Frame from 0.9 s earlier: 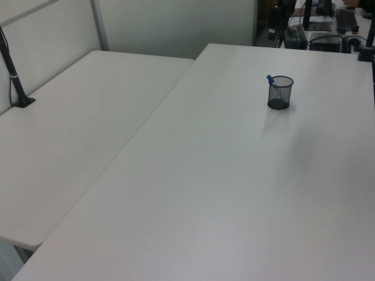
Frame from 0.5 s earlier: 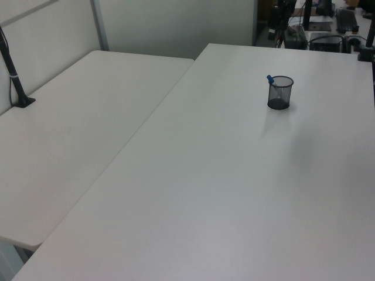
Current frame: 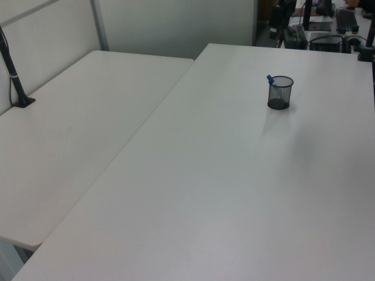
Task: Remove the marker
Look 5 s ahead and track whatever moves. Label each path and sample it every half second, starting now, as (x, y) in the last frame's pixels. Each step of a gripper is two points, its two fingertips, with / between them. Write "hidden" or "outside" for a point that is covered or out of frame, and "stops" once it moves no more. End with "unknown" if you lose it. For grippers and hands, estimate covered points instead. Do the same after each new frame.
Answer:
blue and white marker: (277, 91) (277, 91) (277, 91) (277, 91) (275, 81) (269, 61) (239, 99) (230, 112) (230, 120) stops
gripper: (283, 28)/(273, 38) (291, 31)/(286, 42) (281, 61)/(276, 73) (271, 76)/(268, 84) (266, 69)/(264, 72) (258, 46)/(256, 48) (229, 87)/(227, 89) (216, 103)/(214, 105) (214, 114)/(211, 118) (224, 67)/(212, 77) (269, 20)/(255, 29)

